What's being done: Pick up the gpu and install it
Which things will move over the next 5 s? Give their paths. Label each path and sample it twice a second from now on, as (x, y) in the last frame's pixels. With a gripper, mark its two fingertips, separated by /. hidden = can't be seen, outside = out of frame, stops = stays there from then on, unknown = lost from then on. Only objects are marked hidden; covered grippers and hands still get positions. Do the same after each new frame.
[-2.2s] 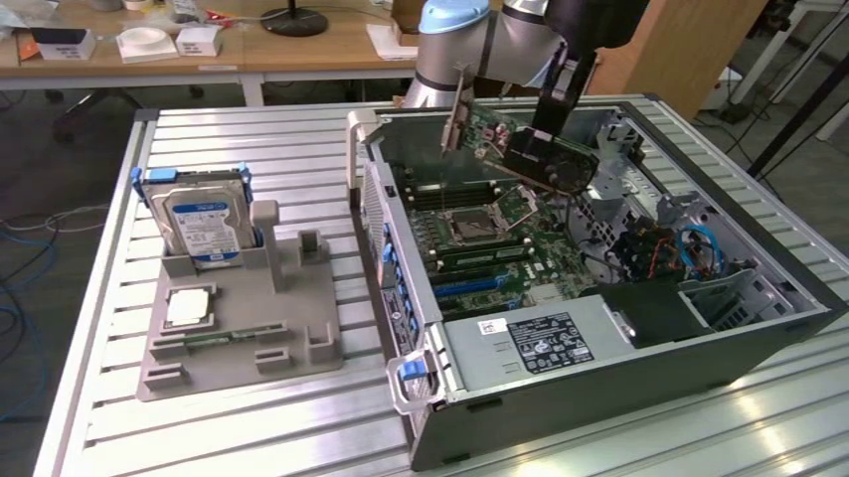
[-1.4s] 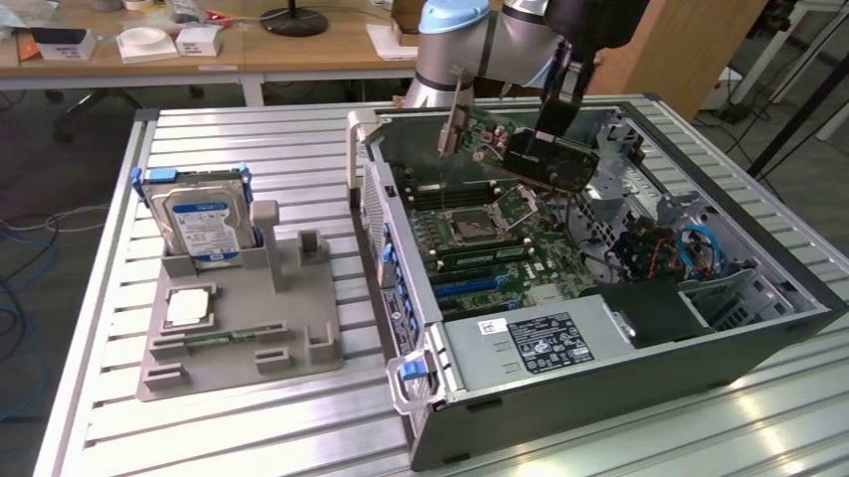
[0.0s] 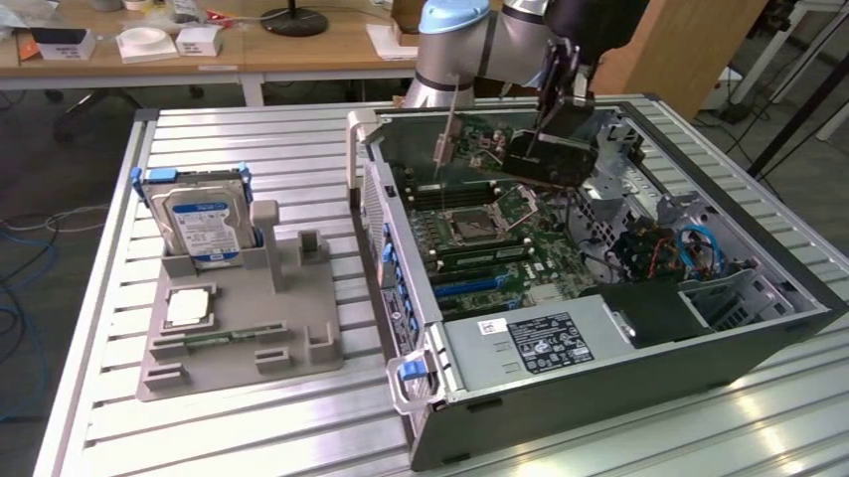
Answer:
green graphics card with black cooler: (516, 148) (515, 150) (515, 151) (514, 152) (514, 153) (513, 155) (512, 156) (512, 156) (512, 158) (512, 161) (511, 166)

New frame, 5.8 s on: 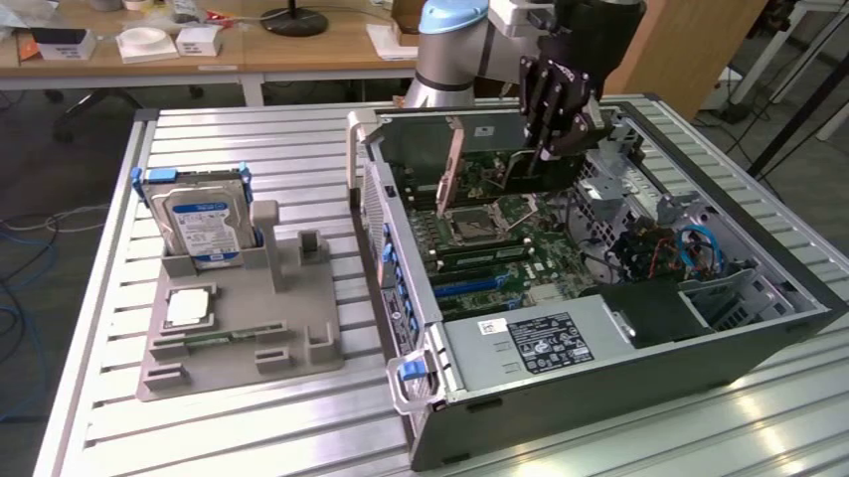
green graphics card with black cooler: (511, 172) (511, 173) (511, 176) (509, 179) (509, 181) (507, 184) (505, 189) (504, 193) (503, 196) (502, 200) (500, 205)
gripper: (528, 163)/(535, 173) (528, 164)/(535, 173) (527, 166)/(534, 176) (527, 169)/(533, 179) (526, 172)/(532, 181) (525, 175)/(532, 185) (524, 179)/(530, 189) (524, 182)/(530, 192) (524, 185)/(530, 195) (523, 189)/(529, 199) (521, 193)/(527, 203)

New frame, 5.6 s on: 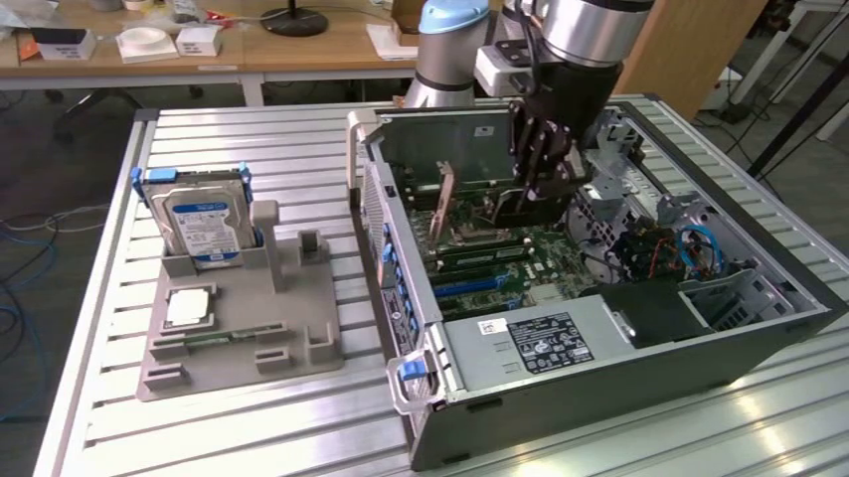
green graphics card with black cooler: (499, 211) (496, 216) (493, 220) (493, 222) (493, 224) (492, 225) (491, 227) (490, 230) (489, 232) stops
gripper: (518, 200)/(523, 210) (514, 206)/(520, 216) (512, 211)/(517, 221) (512, 211)/(517, 221) (511, 212)/(517, 222) (510, 217)/(515, 227) (507, 223)/(513, 233) (507, 225)/(512, 235) stops

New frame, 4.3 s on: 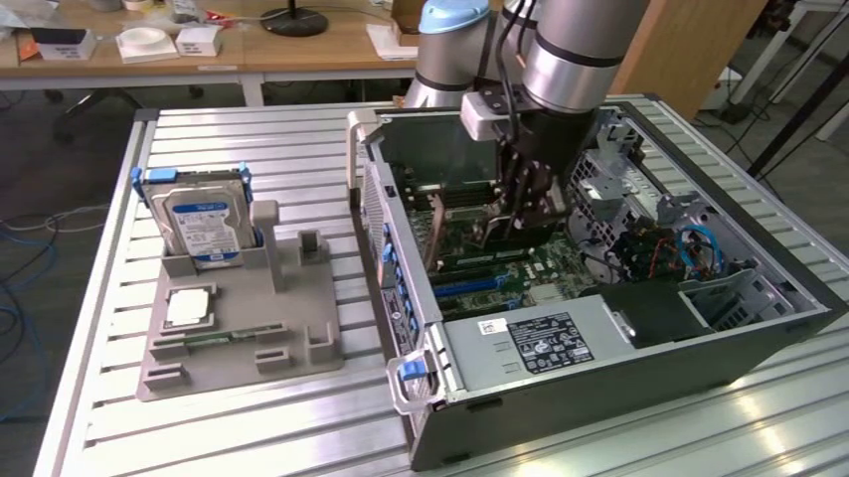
green graphics card with black cooler: (488, 233) (486, 236) (485, 238) (480, 243) (476, 248) (473, 251) (471, 253) stops
gripper: (506, 226)/(511, 236) (505, 229)/(511, 239) (503, 233)/(509, 242) (501, 237)/(506, 246) (492, 245)/(497, 255) (488, 248)/(493, 258) (485, 249)/(490, 259) stops

